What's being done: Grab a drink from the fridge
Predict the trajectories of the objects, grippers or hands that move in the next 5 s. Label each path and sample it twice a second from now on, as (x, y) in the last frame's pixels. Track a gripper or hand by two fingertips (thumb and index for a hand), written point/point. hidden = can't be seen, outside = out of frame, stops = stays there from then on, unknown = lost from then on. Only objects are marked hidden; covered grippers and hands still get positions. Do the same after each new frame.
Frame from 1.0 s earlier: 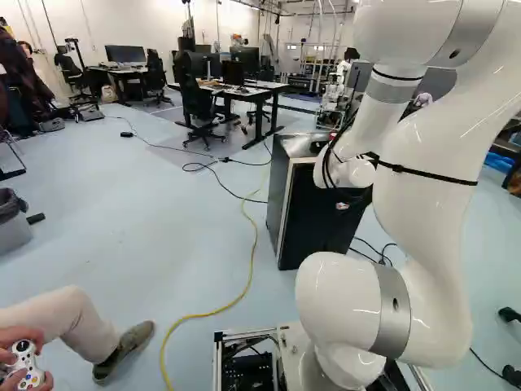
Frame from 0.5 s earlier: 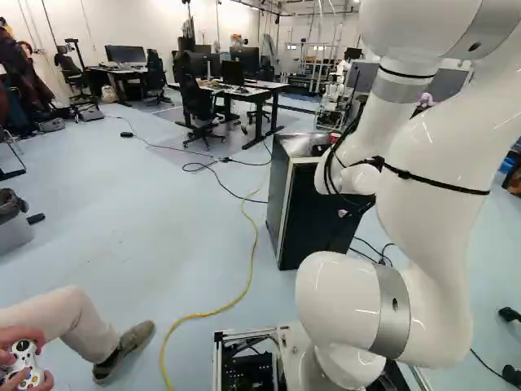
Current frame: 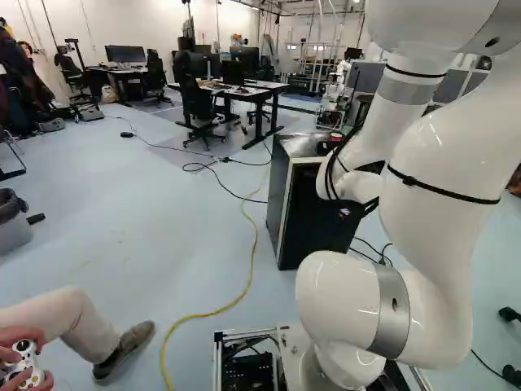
hand on the left: (20, 358)/(38, 353) (26, 356)/(38, 352) (26, 357)/(38, 351) (23, 359)/(38, 350) (20, 360)/(39, 350) (24, 355)/(40, 350) (23, 355)/(40, 350) (22, 355)/(40, 350) (23, 354)/(40, 351) (29, 350)/(41, 352) (29, 350)/(40, 353)
hand on the right: (32, 369)/(47, 371) (29, 369)/(47, 371) (25, 370)/(47, 371) (24, 371)/(47, 371) (24, 371)/(47, 371) (26, 380)/(47, 369) (27, 376)/(47, 371) (27, 375)/(47, 371) (30, 373)/(47, 371) (35, 374)/(48, 373) (37, 371)/(46, 374)
robot's right gripper: (308, 175)/(340, 175) (313, 155)/(345, 156) (317, 143)/(349, 145) (316, 146)/(346, 148) (319, 146)/(347, 148) (319, 146)/(347, 148) (326, 145)/(339, 146) (328, 140)/(338, 141) (330, 134)/(340, 134) (329, 133)/(339, 134) (323, 133)/(334, 134)

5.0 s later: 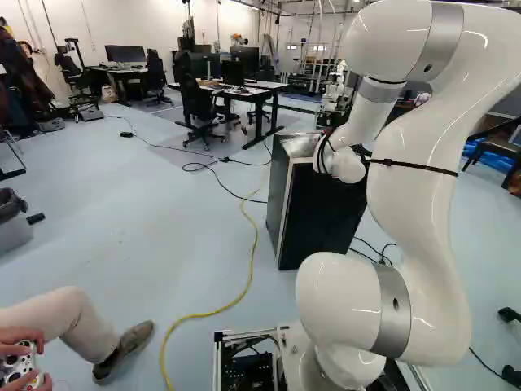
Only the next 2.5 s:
red drink can: (331, 136) (321, 135) (308, 140) (297, 151) (292, 163) (290, 169)
hand on the left: (29, 350)/(40, 353) (27, 349)/(37, 354) (10, 361)/(21, 371) (1, 369)/(8, 378) (0, 369)/(2, 378) (0, 368)/(1, 376)
robot's right gripper: (323, 133)/(334, 134) (313, 135)/(323, 136) (298, 143)/(310, 144) (287, 156)/(300, 156) (282, 168)/(294, 167) (279, 173)/(292, 173)

